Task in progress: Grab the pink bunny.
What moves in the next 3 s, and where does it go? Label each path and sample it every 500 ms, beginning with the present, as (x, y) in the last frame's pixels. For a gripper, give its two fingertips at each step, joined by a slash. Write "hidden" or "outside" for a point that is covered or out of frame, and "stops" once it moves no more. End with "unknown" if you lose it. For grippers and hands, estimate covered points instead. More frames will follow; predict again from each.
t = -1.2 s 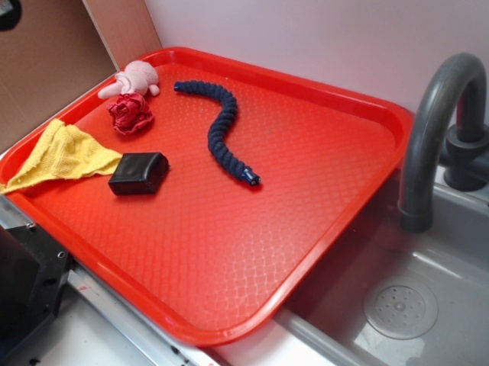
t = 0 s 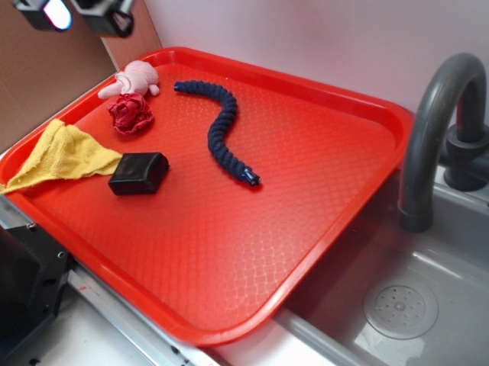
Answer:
pink plush bunny: (133, 80) (133, 80) (131, 80) (126, 84) (113, 69) (93, 32) hidden
robot's right gripper: (63, 32)/(114, 39) (85, 49)/(132, 54) (100, 71)/(144, 74) (111, 88)/(147, 90) (100, 77)/(130, 80) outside outside

